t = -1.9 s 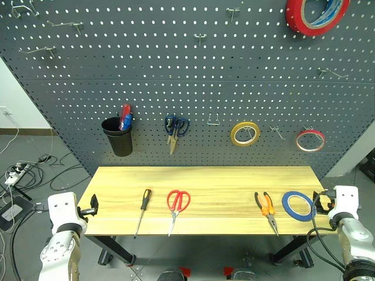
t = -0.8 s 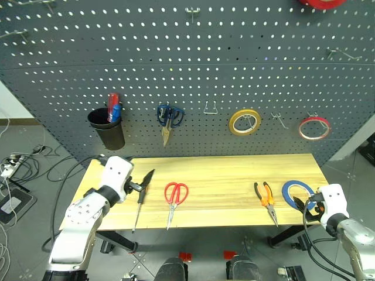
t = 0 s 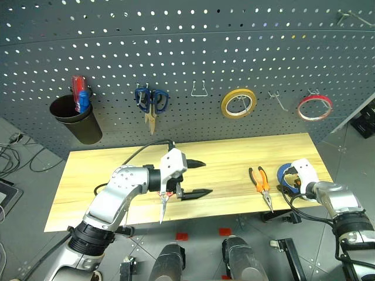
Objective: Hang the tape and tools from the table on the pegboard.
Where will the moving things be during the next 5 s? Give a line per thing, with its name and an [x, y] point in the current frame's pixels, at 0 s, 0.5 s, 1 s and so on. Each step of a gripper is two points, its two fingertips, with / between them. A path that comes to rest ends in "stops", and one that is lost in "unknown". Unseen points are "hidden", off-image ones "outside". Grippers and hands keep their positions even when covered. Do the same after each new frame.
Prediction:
blue tape roll: [292, 177] [292, 177] [319, 150] [290, 115] [277, 111] [271, 109] [272, 108] [275, 108] [273, 109] stops
orange-handled pliers: [262, 186] [262, 186] [261, 185] [259, 184] [259, 184] [258, 184] [259, 184] [260, 184] [238, 131] [211, 63] [202, 60]
left gripper: [206, 164]/[213, 190] [216, 164]/[221, 191] [219, 140]/[231, 166] [218, 123]/[233, 146] [193, 126]/[207, 149] [189, 146]/[197, 169] [190, 151]/[196, 175] [190, 153]/[196, 176] [176, 142]/[188, 163] [159, 128]/[177, 144] [154, 123]/[175, 139]
right gripper: [278, 187]/[292, 173] [282, 184]/[289, 178] [299, 163]/[308, 160] [269, 125]/[280, 123] [254, 147]/[277, 143] [248, 184]/[271, 178] [251, 189]/[267, 185] [256, 187]/[264, 186] [231, 135]/[242, 135] [200, 69]/[214, 71] [192, 66]/[205, 67]

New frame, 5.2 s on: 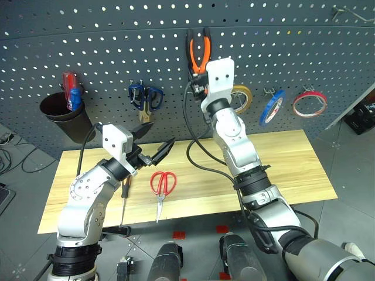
orange-handled pliers: [200, 64] [202, 43] [190, 66] [199, 83] [199, 80] [200, 80] [201, 81] [202, 82] [202, 82] [202, 78] [203, 77]
red scissors: [162, 192] [161, 193] [162, 193] [163, 191] [164, 191] [164, 191] [165, 192] [166, 192] [164, 191] [154, 182] [144, 154]
left gripper: [154, 122]/[175, 138] [151, 115]/[173, 129] [143, 112]/[167, 123] [146, 114]/[170, 124] [144, 125]/[169, 135] [141, 182]/[169, 186] [150, 204]/[177, 209] [155, 199]/[173, 201] [159, 196]/[165, 196] [150, 187]/[156, 189] [138, 157]/[148, 160]
right gripper: [190, 71]/[204, 71] [189, 49]/[206, 53] [181, 73]/[195, 74] [193, 94]/[206, 91] [179, 109]/[203, 103] [186, 188]/[201, 168] [183, 205]/[197, 182] [186, 202]/[200, 181] [187, 201]/[201, 180] [190, 192]/[203, 166] [187, 168]/[201, 138]

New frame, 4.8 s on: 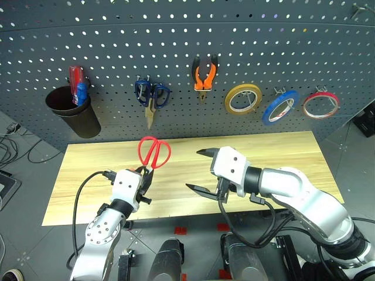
blue tape roll: [281, 108] [277, 107] [279, 105] [280, 105] [279, 105] [280, 106] [279, 105] [275, 104] [278, 107] [276, 111] [276, 114]
orange-handled pliers: [204, 78] [201, 76] [200, 76] [202, 76] [201, 76] [203, 76] [202, 76] [198, 75] [203, 78] [203, 82] [203, 87]
red scissors: [151, 164] [135, 140] [139, 124] [146, 118] [146, 107] [148, 107] [148, 106] [143, 107] [148, 108] [150, 110] [151, 112]
black and orange screwdriver: [128, 191] hidden hidden hidden hidden [128, 190] [127, 190] [123, 189] [105, 152] [68, 97] [45, 63]
left gripper: [145, 167]/[152, 170] [128, 142]/[141, 146] [130, 128]/[144, 132] [137, 125]/[152, 131] [130, 135]/[154, 144] [109, 173]/[135, 175] [120, 185]/[131, 186] [122, 181]/[128, 183] [103, 144]/[112, 145] [61, 91]/[74, 92] [34, 59]/[50, 59]
right gripper: [186, 184]/[196, 152] [189, 143]/[209, 118] [187, 137]/[206, 112] [177, 135]/[197, 107] [175, 145]/[193, 116] [168, 177]/[184, 150] [165, 190]/[179, 161] [169, 187]/[181, 157] [173, 165]/[186, 135] [172, 147]/[186, 118] [171, 136]/[186, 107]

